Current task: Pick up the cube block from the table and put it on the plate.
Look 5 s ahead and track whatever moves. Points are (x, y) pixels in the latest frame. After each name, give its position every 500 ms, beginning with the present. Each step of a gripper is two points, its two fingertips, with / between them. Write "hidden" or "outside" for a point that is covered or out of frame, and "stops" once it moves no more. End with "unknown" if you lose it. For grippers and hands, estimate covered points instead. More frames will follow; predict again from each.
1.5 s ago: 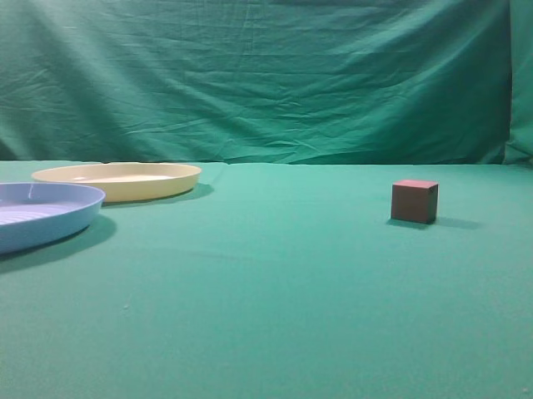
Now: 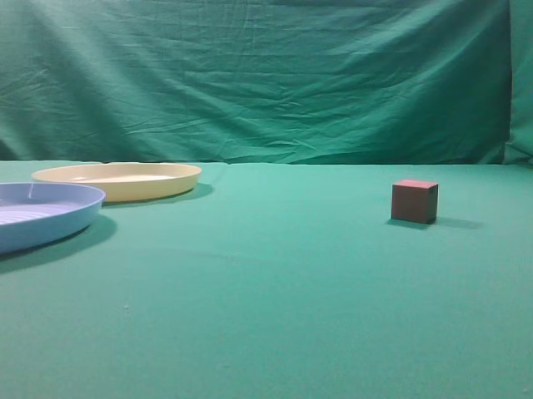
brown cube: (415, 201) (415, 201) (415, 201) (417, 202) (341, 106) (183, 115) (130, 174) stops
robot's right gripper: outside outside (416, 137)/(471, 133) (398, 213)/(433, 207) (302, 96)/(319, 96) (139, 135)/(156, 133) (101, 157)/(152, 151) outside outside outside outside

